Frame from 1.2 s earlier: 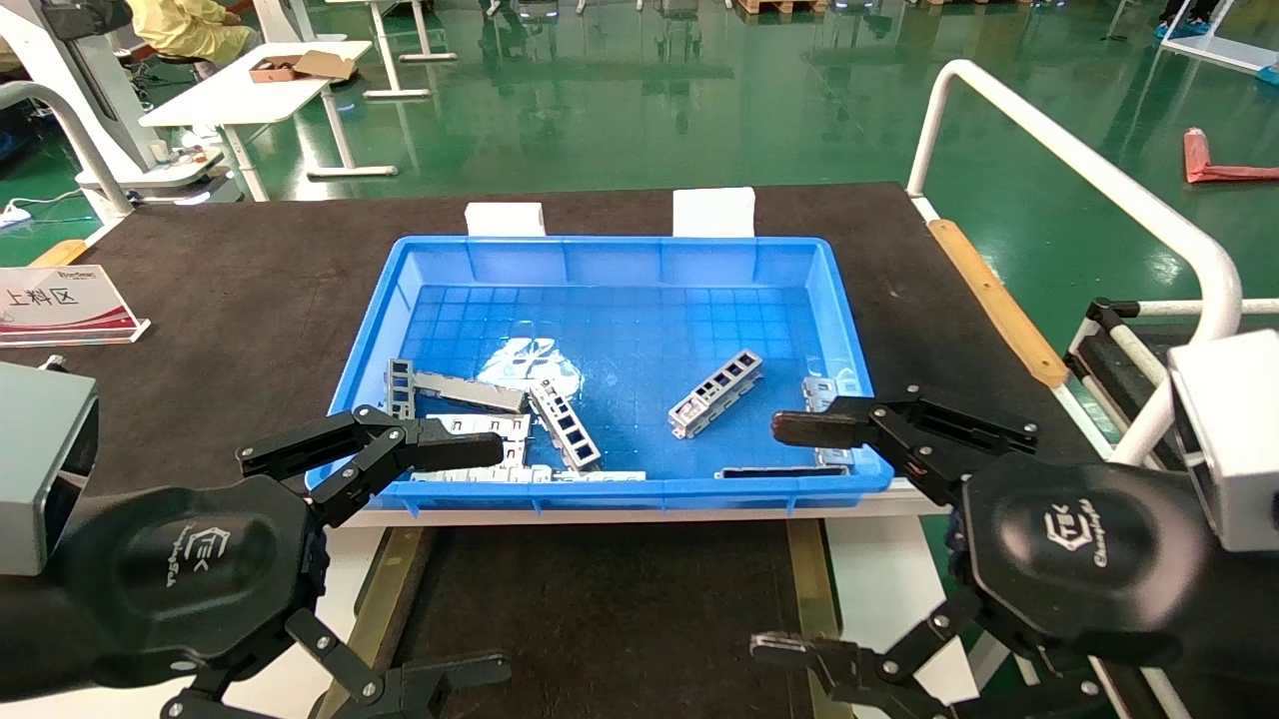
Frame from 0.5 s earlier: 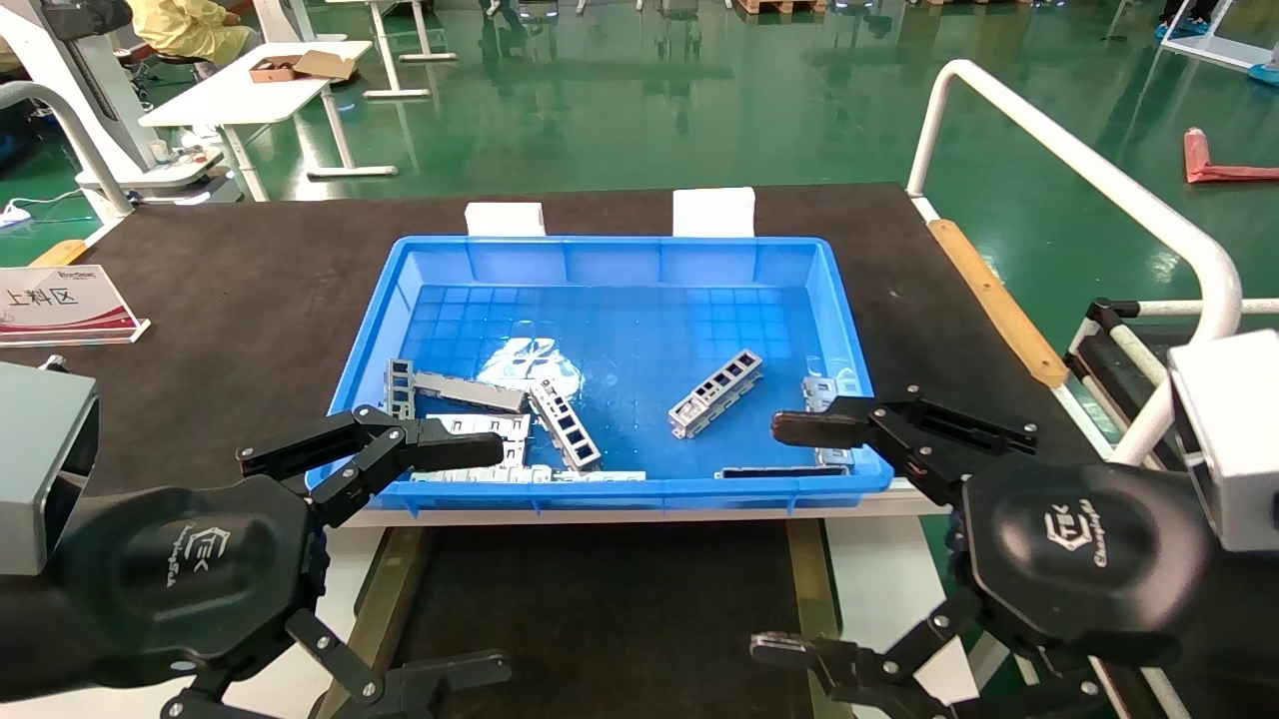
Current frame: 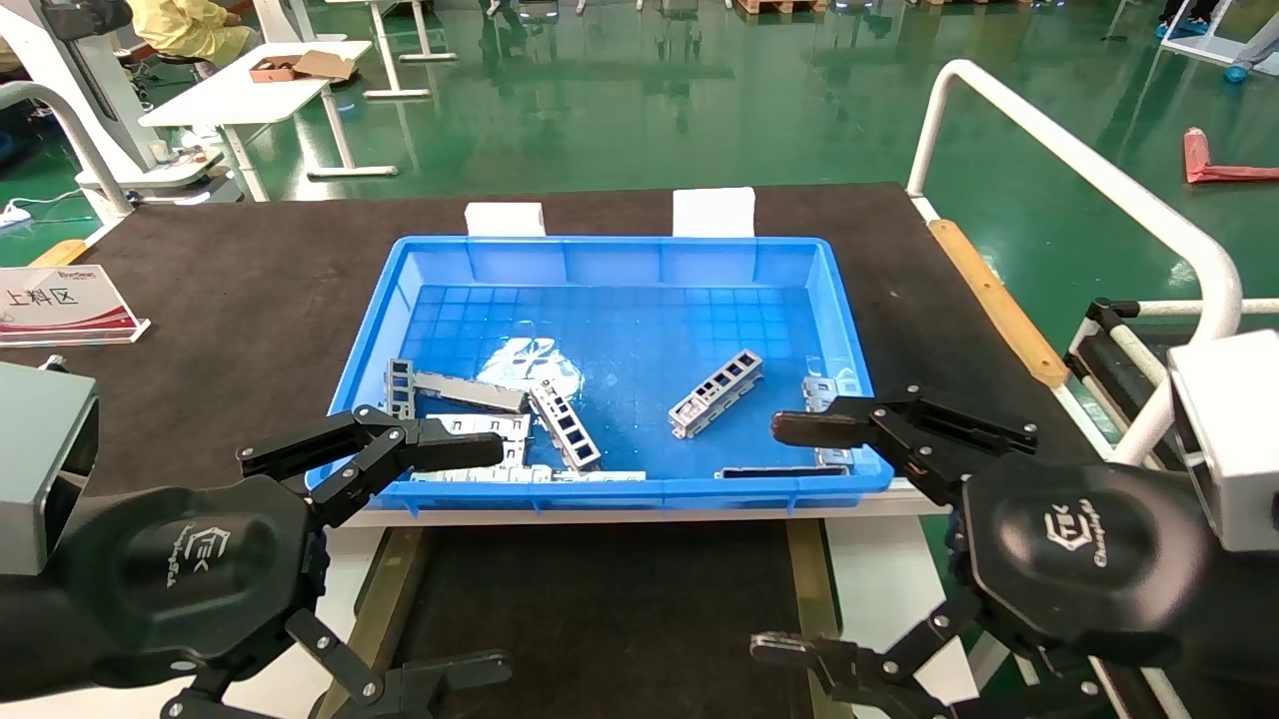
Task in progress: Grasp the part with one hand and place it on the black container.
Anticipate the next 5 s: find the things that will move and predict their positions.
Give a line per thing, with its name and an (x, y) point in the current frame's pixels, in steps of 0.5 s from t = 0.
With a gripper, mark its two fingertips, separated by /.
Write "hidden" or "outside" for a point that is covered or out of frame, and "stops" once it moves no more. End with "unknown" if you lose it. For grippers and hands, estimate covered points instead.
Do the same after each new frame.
gray metal part with square slots: (715, 393) (715, 393) (715, 393) (715, 393) (715, 393) (715, 393) (715, 393) (715, 393) (715, 393) (722, 392) (750, 362)
robot's left gripper: (476, 653)/(475, 473) (476, 651)/(475, 472) (518, 617)/(509, 453) (633, 524)/(605, 407) (729, 437)/(689, 356) (739, 417)/(695, 353) (725, 426)/(680, 366) (710, 434)/(666, 378) (705, 440)/(670, 396) (700, 430)/(682, 409) (718, 395)/(708, 383)
robot's right gripper: (770, 644)/(771, 421) (770, 644)/(771, 421) (770, 644)/(771, 421) (770, 644)/(771, 421) (770, 644)/(771, 421) (770, 644)/(771, 421) (770, 644)/(771, 421) (767, 640)/(769, 424) (748, 607)/(751, 444) (731, 557)/(733, 480) (727, 526)/(728, 507)

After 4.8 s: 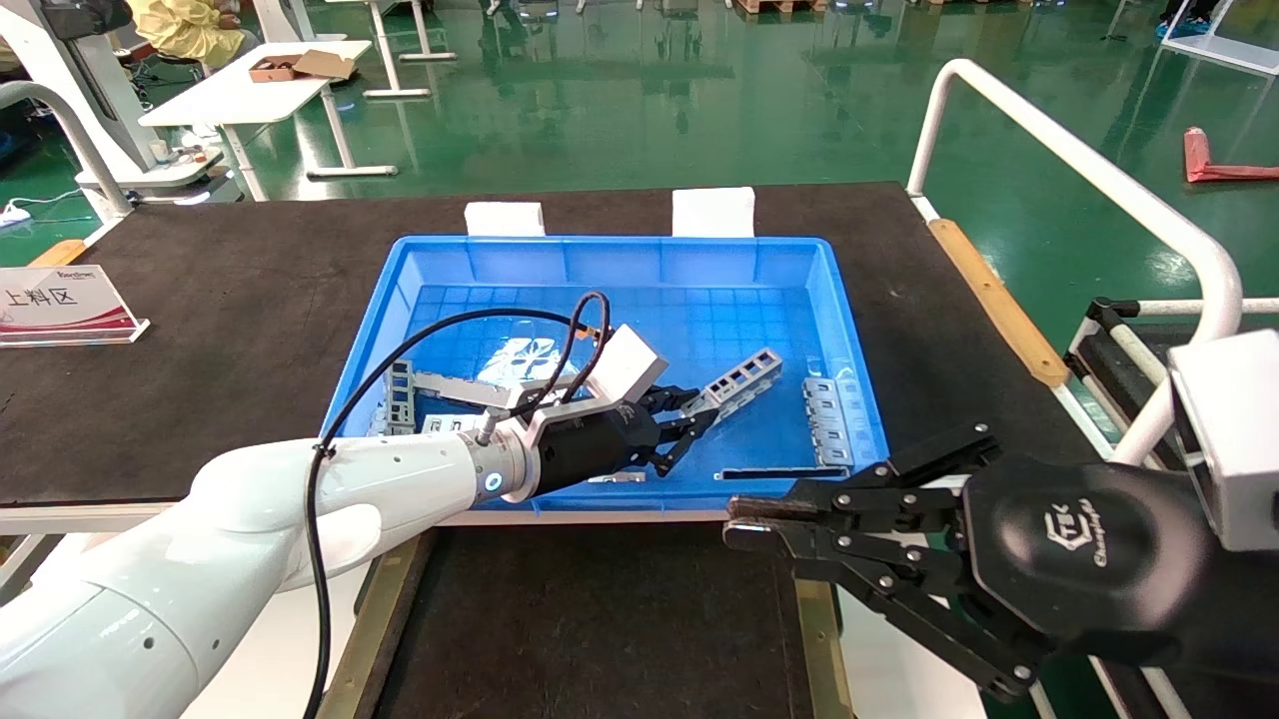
gray metal part with square slots: (731, 389) (777, 322) (797, 404) (763, 585) (715, 663) (682, 629) (649, 595) (632, 590) (634, 602) stops
robot's left gripper: (706, 414)/(695, 401) (738, 365)/(728, 352) (745, 415)/(736, 398) (692, 641)/(686, 618) outside/(639, 717) (631, 682)/(619, 674) (628, 628)/(615, 626) (624, 627)/(612, 627) (627, 641)/(613, 642) (639, 641)/(611, 635) (641, 699)/(593, 660)
robot's right gripper: (727, 535)/(729, 500) (727, 522)/(727, 511) (727, 522)/(727, 511) (727, 522)/(727, 511) (727, 522)/(727, 511) (727, 522)/(727, 511) (727, 522)/(727, 511) (727, 522)/(727, 511) (727, 525)/(727, 509) (729, 551)/(732, 485) (746, 604)/(750, 446)

